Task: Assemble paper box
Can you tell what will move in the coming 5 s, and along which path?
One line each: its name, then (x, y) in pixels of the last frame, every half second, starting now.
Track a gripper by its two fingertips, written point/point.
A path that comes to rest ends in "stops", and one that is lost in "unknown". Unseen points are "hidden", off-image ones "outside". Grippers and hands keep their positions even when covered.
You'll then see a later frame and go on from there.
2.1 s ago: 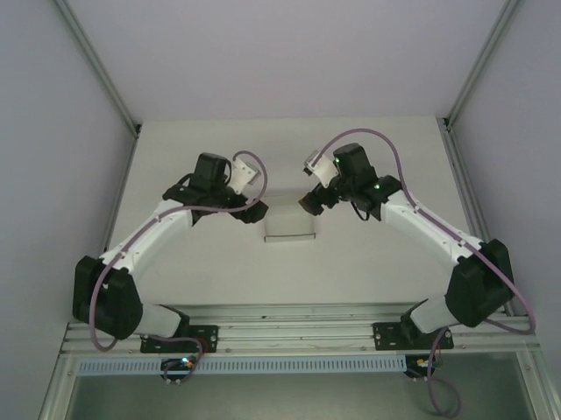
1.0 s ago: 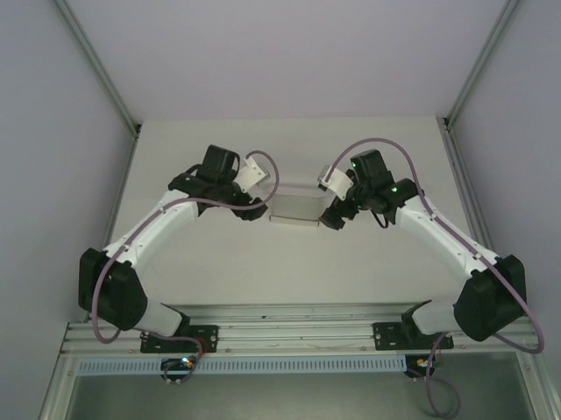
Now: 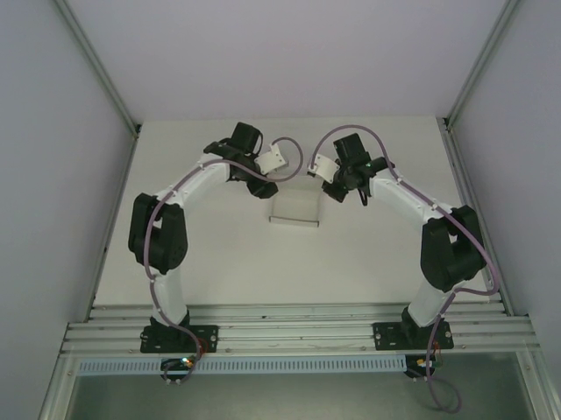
white paper box: (295, 204) (295, 206) (295, 199) (296, 189) (296, 194) (294, 204) (294, 211) (292, 214) (289, 215) stops
robot's left gripper: (266, 172)/(275, 188) (266, 180)/(271, 188) (273, 174)/(273, 175) (278, 163)/(279, 163) (277, 177)/(277, 177) (279, 181)/(279, 181) (277, 200)/(284, 203) (269, 210)/(292, 222) (257, 208)/(285, 221) (250, 197)/(274, 195) (265, 205)/(278, 203)
robot's right gripper: (325, 179)/(325, 179) (326, 181)/(326, 181) (325, 176)/(325, 176) (322, 164)/(322, 164) (317, 177)/(317, 177) (318, 185)/(318, 185) (319, 200)/(320, 200) (315, 217)/(315, 217) (313, 223)/(314, 223) (313, 229)/(313, 229) (313, 235)/(317, 234)

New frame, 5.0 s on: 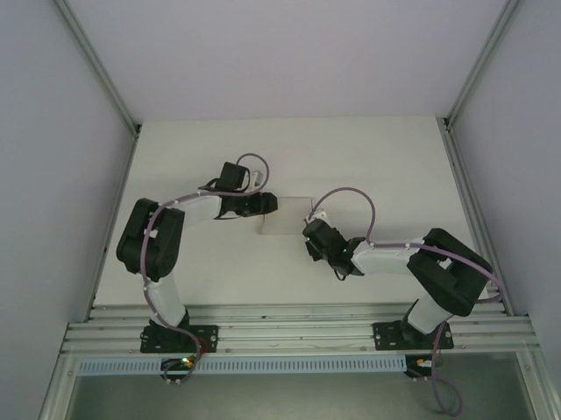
white paper box: (287, 215) (286, 213) (285, 212) (285, 211) (285, 211) (286, 207) (295, 202) (309, 196) (309, 198) (309, 202) (305, 206)
robot's left gripper: (265, 206)/(278, 204) (269, 202)/(274, 201) (267, 200)/(269, 200) (263, 200)/(264, 199) (263, 200)/(264, 199) (260, 200)/(265, 197) (269, 180)/(292, 200) (280, 190)/(295, 219) (285, 192)/(296, 220) (289, 200)/(294, 214) (287, 206)/(291, 218)
robot's right gripper: (313, 235)/(317, 234) (310, 244)/(336, 233) (321, 225)/(350, 222) (302, 197)/(323, 206) (293, 198)/(306, 208) (296, 193)/(302, 199) (309, 187)/(314, 195) (321, 185)/(325, 195) (319, 188)/(323, 200) (320, 192)/(324, 206) (326, 181)/(339, 206)

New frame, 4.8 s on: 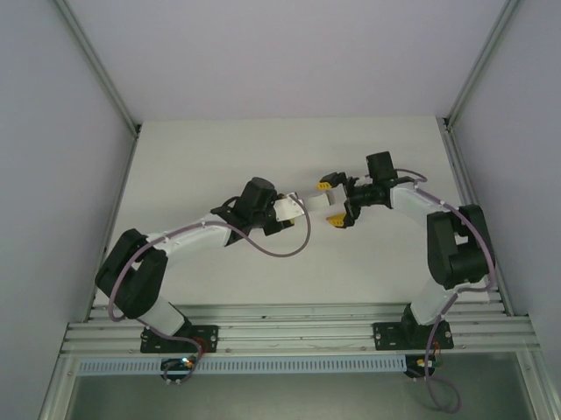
white paper box: (309, 204) (301, 210) (296, 215) (296, 217) (296, 217) (296, 217) (295, 216) (294, 215) stops
robot's left gripper: (289, 202)/(293, 215) (280, 211)/(284, 223) (278, 218)/(281, 229) (281, 217)/(284, 228) (281, 217)/(284, 228) (282, 217)/(285, 228) (282, 215)/(285, 228) (284, 197)/(292, 227) (257, 190)/(278, 213) (256, 197)/(271, 207) (264, 206)/(266, 207)
robot's right gripper: (316, 187)/(326, 215) (347, 170)/(369, 181) (327, 192)/(342, 185) (317, 202)/(324, 196) (321, 200)/(321, 200) (321, 203)/(321, 203) (322, 205)/(322, 205) (321, 205)/(321, 205) (319, 199)/(319, 199) stops

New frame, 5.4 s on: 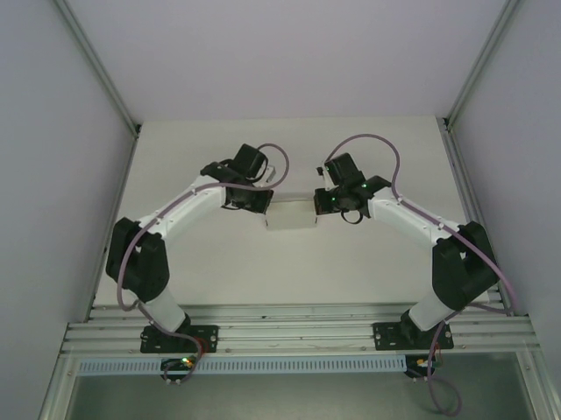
white paper box: (291, 212) (291, 212) (291, 213) (291, 217) (288, 220) (285, 223) (285, 223) (285, 223) (285, 221) (286, 217) (286, 216)
robot's left gripper: (265, 203)/(265, 203) (265, 203)/(265, 203) (268, 200)/(268, 200) (264, 212)/(275, 215) (253, 214)/(281, 220) (248, 206)/(277, 209) (241, 207)/(269, 207) (239, 214)/(265, 212) (258, 213)/(264, 213) (264, 204)/(264, 204) (254, 204)/(277, 206)
robot's right gripper: (316, 199)/(316, 199) (315, 200)/(315, 200) (315, 200)/(315, 200) (314, 209)/(314, 209) (313, 210)/(313, 210) (302, 209)/(315, 204) (300, 197)/(322, 193) (303, 204)/(318, 203) (304, 206)/(314, 205) (307, 205)/(312, 205) (300, 205)/(315, 202)

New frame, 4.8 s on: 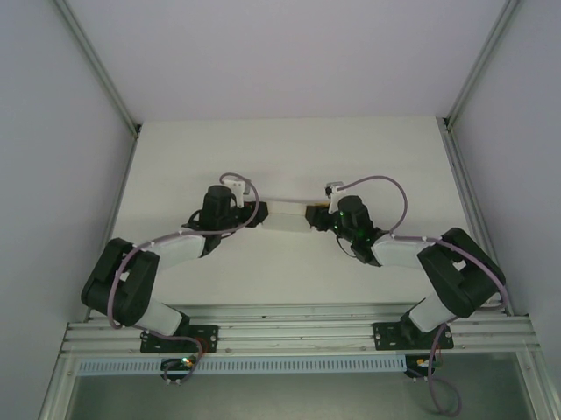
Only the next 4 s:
white paper box: (287, 216) (285, 217) (284, 217) (284, 217) (290, 207) (301, 207) (306, 213) stops
robot's left gripper: (260, 203)/(269, 204) (230, 177)/(258, 176) (171, 198)/(201, 186) (171, 205)/(200, 193) (170, 206)/(199, 194) (171, 207)/(200, 195) (170, 202)/(200, 192) (167, 199)/(198, 197) (156, 206)/(186, 201)
robot's right gripper: (306, 204)/(314, 203) (287, 187)/(313, 178) (272, 216)/(282, 189) (276, 226)/(280, 205) (283, 213)/(284, 203) (295, 204)/(295, 189) (303, 224)/(309, 192) (367, 200)/(399, 193) (369, 186)/(398, 182)

